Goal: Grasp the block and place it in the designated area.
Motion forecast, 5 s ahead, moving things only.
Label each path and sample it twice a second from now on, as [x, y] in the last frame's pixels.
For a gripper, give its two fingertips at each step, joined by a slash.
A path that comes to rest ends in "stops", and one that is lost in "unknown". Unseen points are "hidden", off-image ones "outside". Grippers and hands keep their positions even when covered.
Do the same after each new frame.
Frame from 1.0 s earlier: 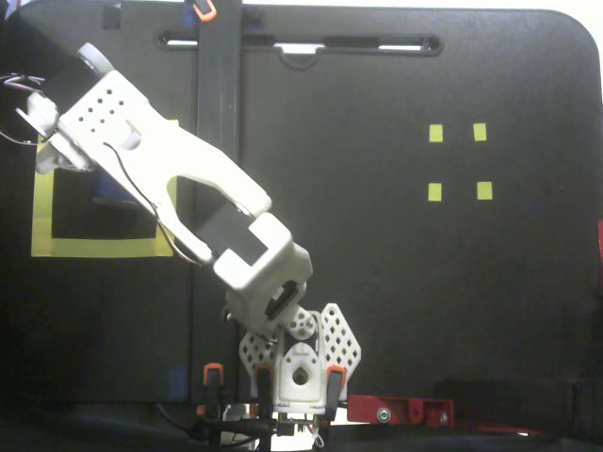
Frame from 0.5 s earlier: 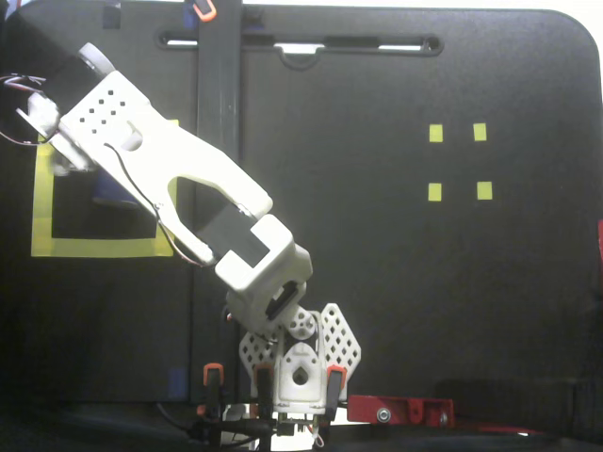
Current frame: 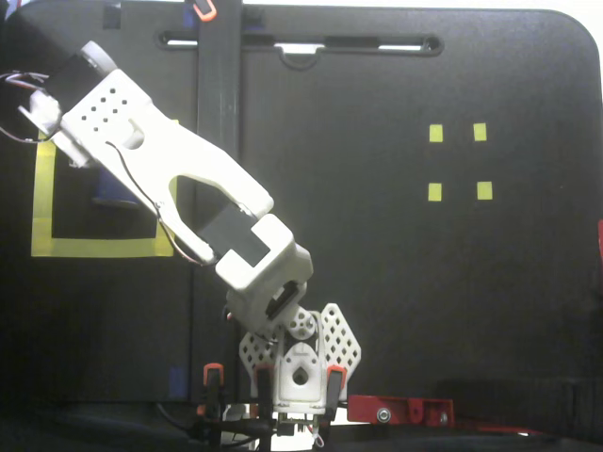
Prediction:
white robot gripper: [92, 151]/[99, 146] [82, 127]/[88, 125] [89, 99]/[95, 100] [95, 77]/[101, 79] outside outside outside outside [325, 58]/[324, 68] [318, 100]/[317, 110] [311, 122]/[310, 133]

